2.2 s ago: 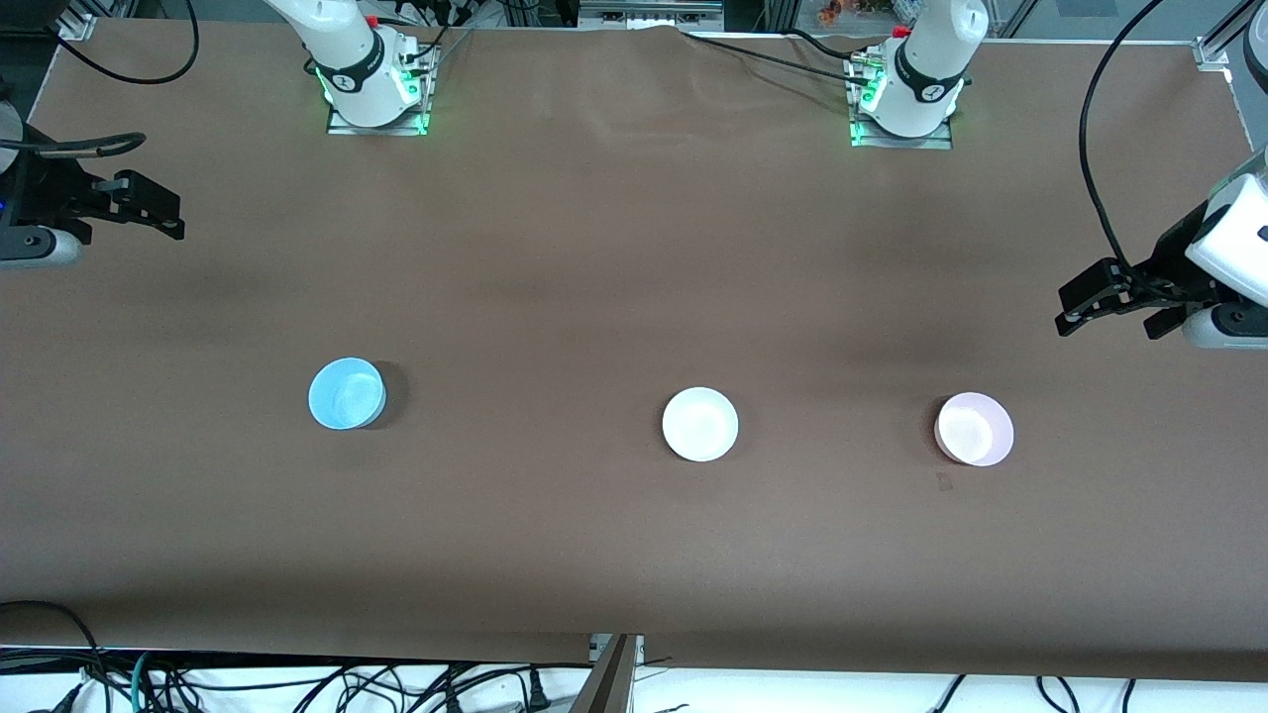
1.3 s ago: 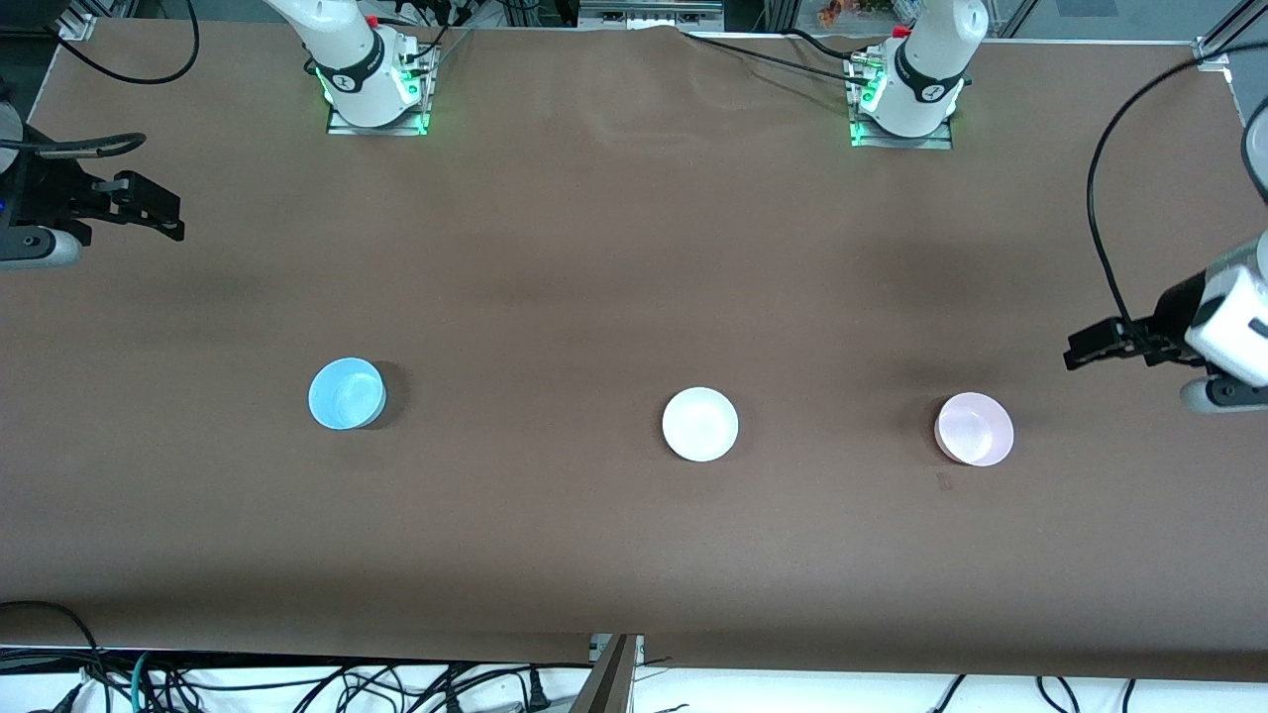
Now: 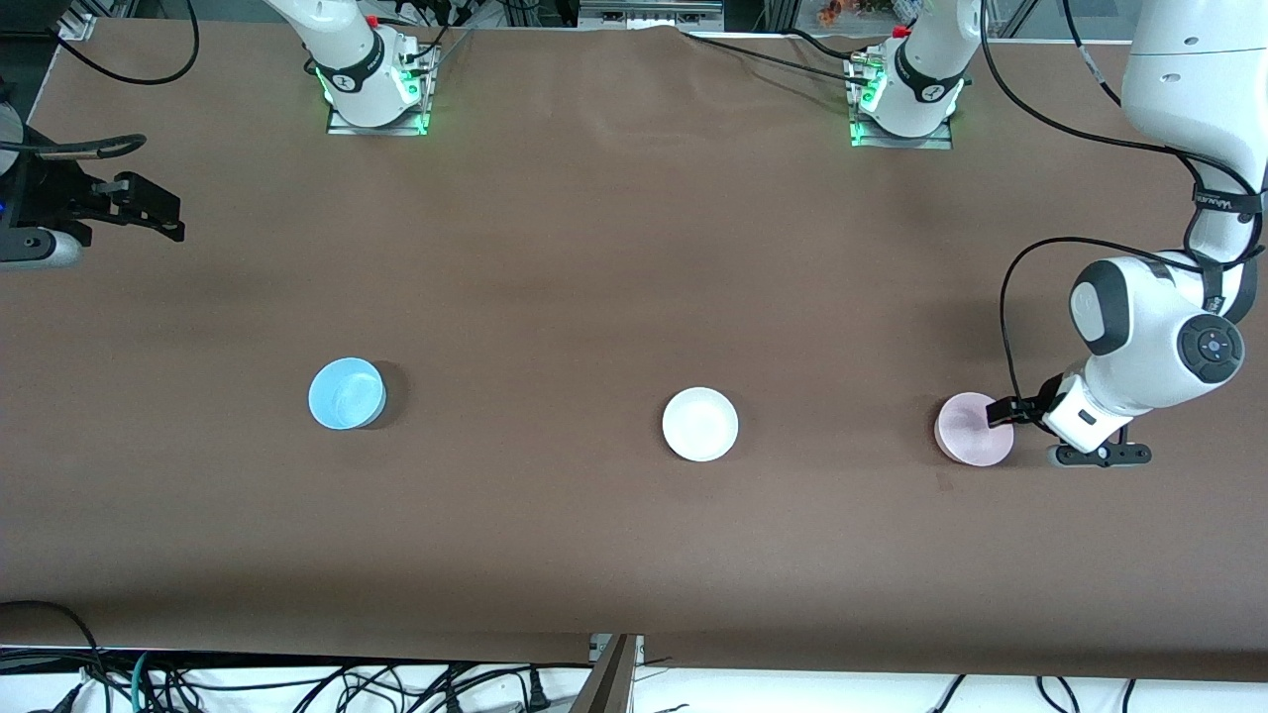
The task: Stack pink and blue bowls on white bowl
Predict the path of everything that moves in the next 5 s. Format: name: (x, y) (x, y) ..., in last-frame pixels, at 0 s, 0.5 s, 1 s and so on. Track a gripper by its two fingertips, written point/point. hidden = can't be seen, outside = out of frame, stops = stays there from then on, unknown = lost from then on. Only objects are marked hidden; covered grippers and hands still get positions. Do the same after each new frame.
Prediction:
pink bowl: (975, 428) (975, 428) (975, 428) (975, 428) (972, 422) (961, 423) (936, 437) (848, 437) (767, 424) (718, 419) (705, 422)
robot's left gripper: (991, 423)/(1042, 421) (990, 422)/(1036, 420) (989, 421)/(1029, 419) (993, 419)/(1018, 418) (997, 419)/(1010, 419) (1002, 422)/(1004, 422) (970, 435)/(972, 435) (883, 431)/(884, 431) (792, 409)/(794, 409) (739, 400)/(740, 399) (731, 406)/(732, 405)
robot's right gripper: (92, 238)/(177, 234) (94, 241)/(178, 237) (110, 261)/(191, 257) (118, 281)/(197, 278) (143, 319)/(216, 316) (197, 355)/(262, 354) (241, 378)/(299, 378) (263, 393)/(314, 396) (269, 391)/(319, 394) (279, 388)/(325, 392) (304, 390)/(316, 391)

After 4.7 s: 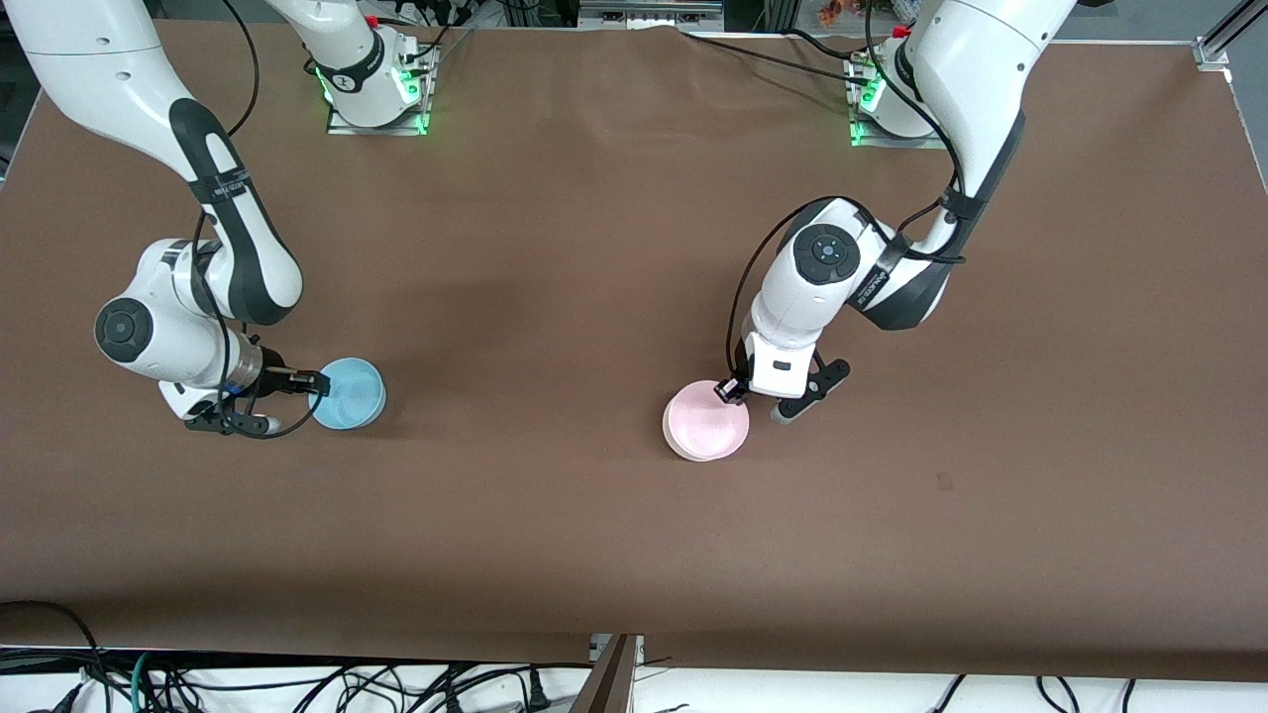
blue bowl: (347, 394) (353, 395) (360, 396) (392, 393) (429, 388) (476, 386) (540, 389) (614, 395) (674, 402) (690, 406) (699, 409)
robot's left gripper: (734, 400)/(736, 400) (730, 407)/(732, 406) (729, 410)/(731, 409) (729, 410)/(730, 409) (723, 415)/(736, 405) (729, 440)/(746, 426) (804, 460)/(821, 443) (940, 456)/(960, 438) (1101, 425)/(1128, 412) (1088, 390)/(1120, 380) (1044, 370)/(1079, 361)
robot's right gripper: (289, 388)/(324, 391) (309, 390)/(314, 391) (322, 397)/(324, 397) (356, 394)/(357, 394) (395, 390)/(396, 390) (430, 386)/(431, 386) (498, 384)/(499, 384) (586, 386)/(587, 387) (644, 394)/(645, 394) (669, 398)/(670, 399) (669, 399)/(671, 400)

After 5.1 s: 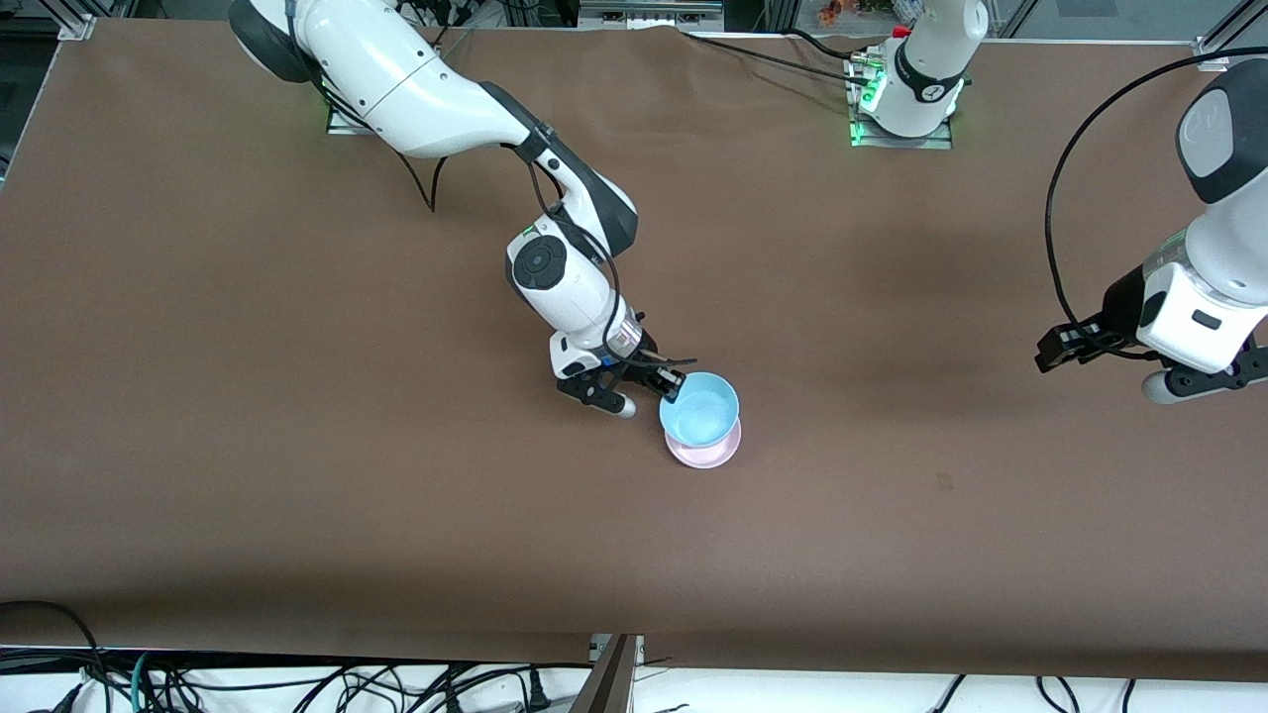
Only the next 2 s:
robot's right gripper: (669, 398)/(672, 400) (652, 402)/(685, 414) (597, 403)/(648, 415) (476, 400)/(536, 398) (327, 374)/(395, 360)

